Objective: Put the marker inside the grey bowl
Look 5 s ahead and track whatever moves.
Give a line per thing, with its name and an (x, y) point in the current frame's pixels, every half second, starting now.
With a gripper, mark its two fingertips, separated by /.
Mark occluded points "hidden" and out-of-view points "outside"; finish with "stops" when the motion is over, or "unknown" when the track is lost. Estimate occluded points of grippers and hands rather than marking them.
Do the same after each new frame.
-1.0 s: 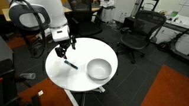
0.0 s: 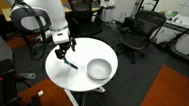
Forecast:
black and teal marker: (71, 65) (71, 65) (71, 65) (71, 65) (72, 64) (79, 60) (86, 56) (92, 56) (95, 62) (98, 69) (100, 73)
gripper: (66, 60)/(74, 51) (65, 64)/(73, 56) (67, 66)/(75, 58) (69, 68)/(77, 60) (72, 67)/(76, 64) (75, 66)/(77, 64) (84, 62)/(85, 60) (96, 56)/(97, 54) (101, 63)/(102, 61) (102, 70)/(105, 66) (101, 70)/(108, 62)

